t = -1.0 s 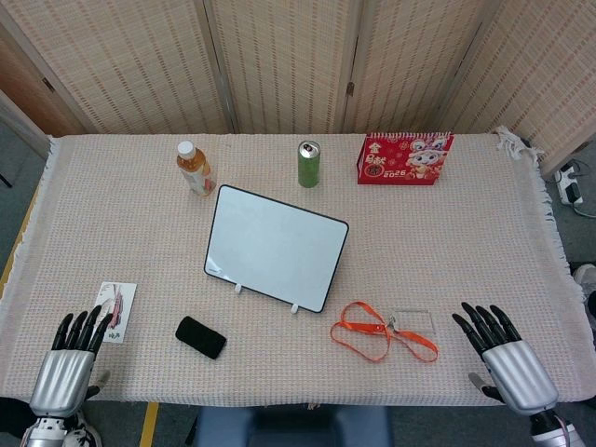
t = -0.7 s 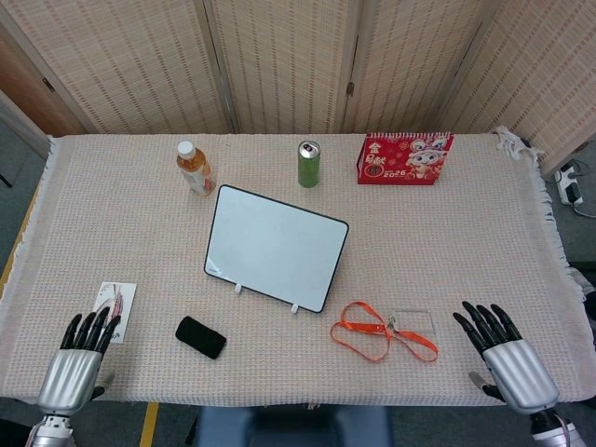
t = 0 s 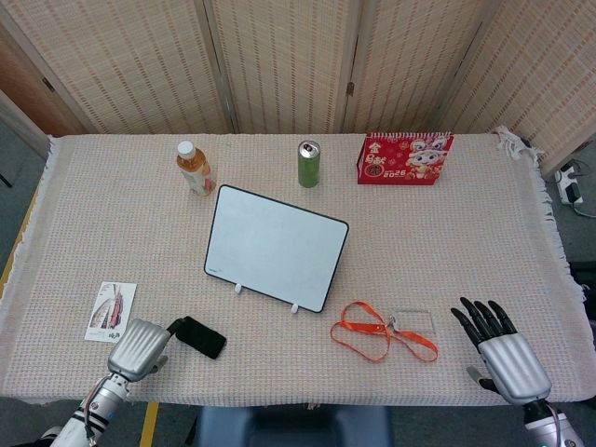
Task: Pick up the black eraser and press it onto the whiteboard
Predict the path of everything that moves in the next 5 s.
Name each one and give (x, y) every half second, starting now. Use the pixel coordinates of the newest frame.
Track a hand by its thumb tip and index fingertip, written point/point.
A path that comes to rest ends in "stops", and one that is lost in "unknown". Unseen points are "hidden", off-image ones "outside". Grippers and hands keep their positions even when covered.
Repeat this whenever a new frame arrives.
black eraser: (200, 337) (200, 337) (200, 337) (201, 336) (206, 319) (226, 281) (246, 256) (252, 250) stops
left robot hand: (167, 357)/(183, 320) (185, 351)/(201, 319) (191, 348)/(209, 318) (192, 345)/(207, 318) (198, 329)/(207, 302) (219, 293)/(221, 268) (241, 269)/(243, 244) (247, 264)/(251, 237) (248, 264)/(254, 234) (248, 266)/(258, 232) (243, 274)/(252, 229)
right robot hand: (468, 368)/(452, 309) (468, 367)/(451, 308) (468, 366)/(452, 306) (468, 364)/(452, 306) (468, 364)/(453, 305) (470, 363)/(456, 304) (474, 364)/(461, 303) stops

